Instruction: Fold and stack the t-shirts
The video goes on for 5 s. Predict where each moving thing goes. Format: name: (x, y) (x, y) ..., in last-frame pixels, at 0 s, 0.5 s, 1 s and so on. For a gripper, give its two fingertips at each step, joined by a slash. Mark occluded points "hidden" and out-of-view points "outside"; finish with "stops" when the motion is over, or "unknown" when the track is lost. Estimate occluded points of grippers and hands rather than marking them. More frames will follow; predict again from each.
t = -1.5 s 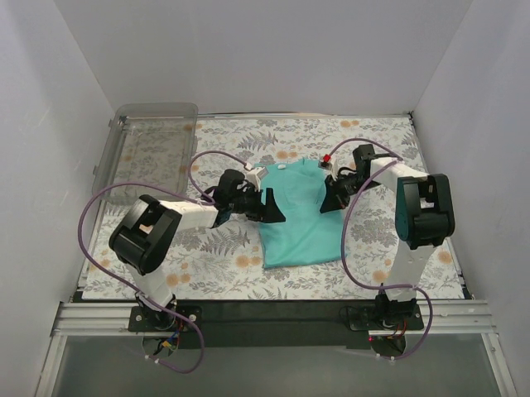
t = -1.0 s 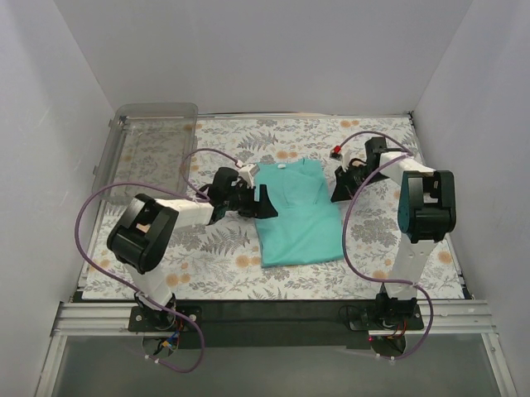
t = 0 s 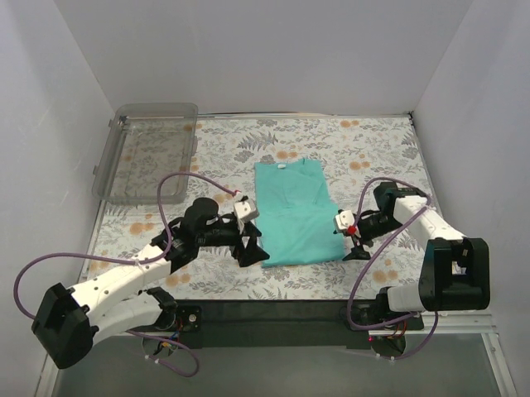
teal t-shirt: (298, 215) (298, 215) (298, 215) (297, 213) (295, 207) (293, 201) (295, 191) (293, 178) (292, 171) (290, 166) (287, 162)
robot's left gripper: (261, 234)/(269, 255) (263, 248)/(263, 274) (267, 252)/(265, 278) (269, 261)/(268, 270) (271, 262)/(271, 265) (267, 244)/(267, 247) (264, 193)/(265, 196) (260, 161)/(262, 164) (258, 153)/(260, 155) (255, 147)/(257, 149) (251, 140)/(257, 144)
robot's right gripper: (342, 259)/(334, 235) (343, 266)/(334, 243) (342, 262)/(334, 240) (338, 258)/(334, 248) (337, 253)/(337, 251) (333, 227)/(332, 224) (330, 190)/(330, 188) (325, 160)/(325, 158) (321, 148)/(321, 147) (317, 149)/(317, 148) (313, 144)/(317, 141)

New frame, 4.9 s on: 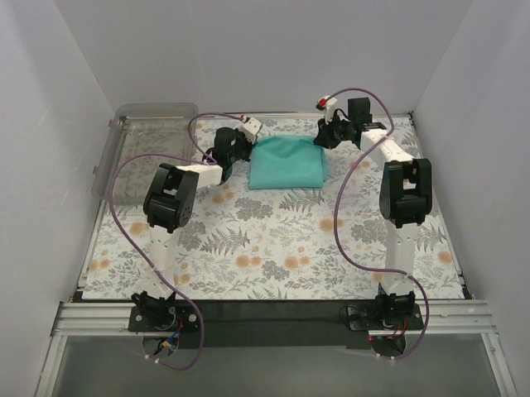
robot's left gripper: (253, 142)/(256, 144) (239, 130)/(260, 139) (262, 137)/(276, 142) (267, 160)/(278, 162) (265, 171)/(277, 173) (255, 152)/(272, 157) (254, 161)/(269, 163) (264, 163)/(276, 162) (261, 160)/(275, 158) (232, 128)/(254, 135) (206, 156)/(232, 164)
robot's right gripper: (313, 143)/(316, 141) (314, 138)/(334, 131) (312, 137)/(314, 136) (311, 146)/(312, 146) (319, 138)/(320, 138) (327, 137)/(331, 136) (298, 165)/(300, 164) (302, 180)/(303, 180) (306, 181)/(310, 181) (321, 163)/(336, 158) (308, 173)/(321, 171)

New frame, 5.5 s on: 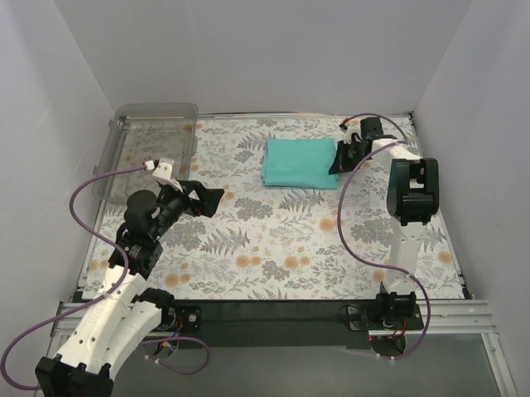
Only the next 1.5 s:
teal t-shirt: (300, 164) (361, 160) (364, 160) (367, 160)
robot's left gripper: (197, 182)/(223, 188) (198, 191)/(223, 197) (199, 192)/(224, 198) (191, 187)/(220, 188)
robot's right gripper: (331, 172)/(332, 172) (391, 169)/(393, 168) (398, 171)/(413, 166) (392, 168)/(421, 154)

